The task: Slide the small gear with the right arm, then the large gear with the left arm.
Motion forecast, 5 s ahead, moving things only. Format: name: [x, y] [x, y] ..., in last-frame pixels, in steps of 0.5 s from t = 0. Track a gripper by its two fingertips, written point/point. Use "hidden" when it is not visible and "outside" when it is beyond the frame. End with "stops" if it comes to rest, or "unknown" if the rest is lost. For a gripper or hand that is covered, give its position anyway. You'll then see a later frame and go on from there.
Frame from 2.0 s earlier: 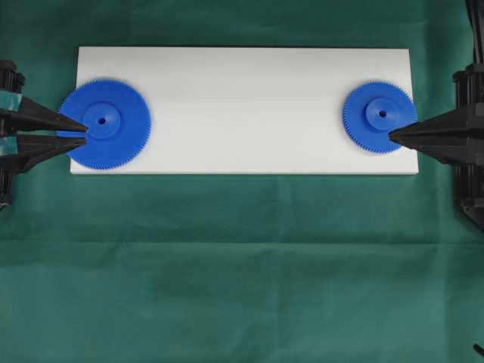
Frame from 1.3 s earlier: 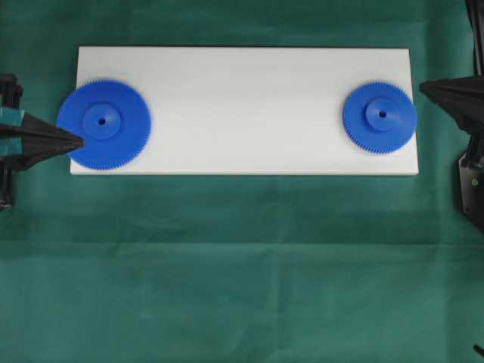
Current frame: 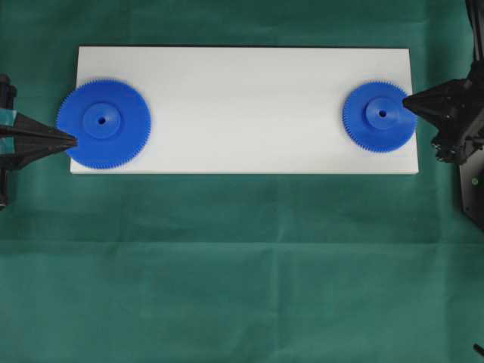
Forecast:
small blue gear: [380, 117] [380, 117] [379, 117] [377, 116] [370, 113] [272, 113] [238, 115] [203, 118] [169, 121] [233, 119] [321, 117]
large blue gear: [104, 124] [104, 124] [104, 124] [104, 124] [104, 124] [104, 124] [98, 125] [91, 126] [85, 126] stops
robot's left gripper: [68, 137]/[68, 137] [68, 137]/[68, 137] [68, 137]/[68, 137] [68, 138]/[68, 138] [68, 138]/[68, 138] [69, 138]/[69, 138] [69, 140]/[69, 140] [69, 140]/[69, 140] [69, 140]/[69, 140] [60, 140]/[60, 140] [57, 139]/[57, 139]
robot's right gripper: [403, 113]/[415, 95] [389, 121]/[401, 104] [379, 121]/[391, 105] [377, 122]/[390, 106] [371, 120]/[383, 105] [268, 125]/[277, 106] [182, 130]/[189, 109] [167, 129]/[174, 108] [169, 129]/[176, 108] [228, 125]/[236, 105] [339, 132]/[350, 114]

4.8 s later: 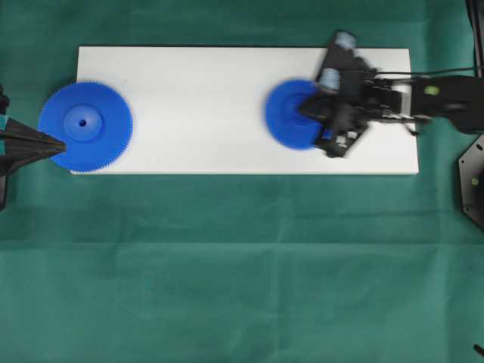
small blue gear: [301, 115] [349, 120] [379, 124] stops
large blue gear: [85, 126] [85, 126] [85, 126] [85, 126] [85, 126] [85, 126] [85, 126] [87, 126] [88, 126] [90, 125] [98, 122]
robot's left gripper: [57, 141]/[57, 141] [57, 139]/[57, 139] [58, 139]/[58, 139] [59, 139]/[59, 139] [58, 133]/[58, 133] [61, 108]/[61, 108] [64, 109]/[64, 109] [77, 116]/[77, 116] [81, 111]/[81, 111] [88, 114]/[88, 114] [90, 114]/[90, 114]
robot's right gripper: [305, 124]/[316, 106] [370, 131]/[384, 115] [380, 130]/[394, 114] [383, 107]/[394, 88] [401, 106]/[412, 85] [402, 106]/[412, 85] [402, 106]/[412, 86] [401, 106]/[411, 85] [401, 109]/[411, 88] stops

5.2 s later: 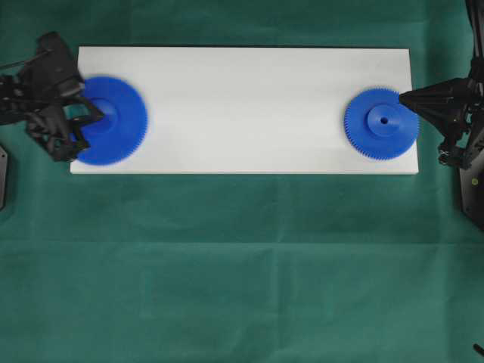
small blue gear: [381, 124] [381, 124] [392, 127] [398, 128] stops
large blue gear: [101, 120] [207, 99] [297, 104] [318, 107] [305, 110] [236, 112] [143, 114] [109, 123] stops
robot's left gripper: [103, 112]/[103, 112] [214, 95]/[214, 95] [311, 102]/[311, 102] [326, 108]/[326, 108] [323, 108]/[323, 108] [239, 109]/[239, 109] [134, 111]/[134, 111] [106, 112]/[106, 112] [112, 105]/[112, 105] [113, 99]/[113, 99] [104, 104]/[104, 104]

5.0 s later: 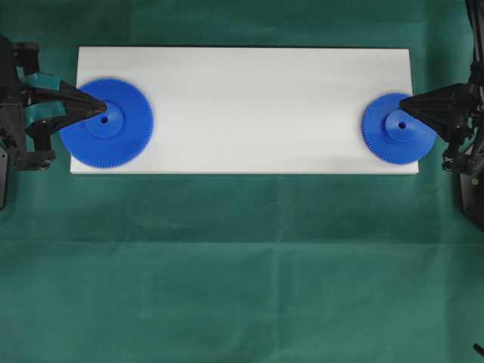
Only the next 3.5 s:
robot's left gripper: [104, 104]/[104, 104] [103, 139]/[103, 139] [99, 150]/[99, 150] [82, 149]/[82, 149] [75, 150]/[75, 150] [70, 148]/[70, 148] [66, 144]/[66, 144] [64, 143]/[64, 143]
robot's right gripper: [403, 118]/[411, 97] [399, 154]/[400, 128] [402, 177]/[399, 148] [411, 176]/[408, 147] [410, 175]/[407, 146] [408, 171]/[407, 143] [408, 167]/[407, 140] [408, 167]/[407, 140]

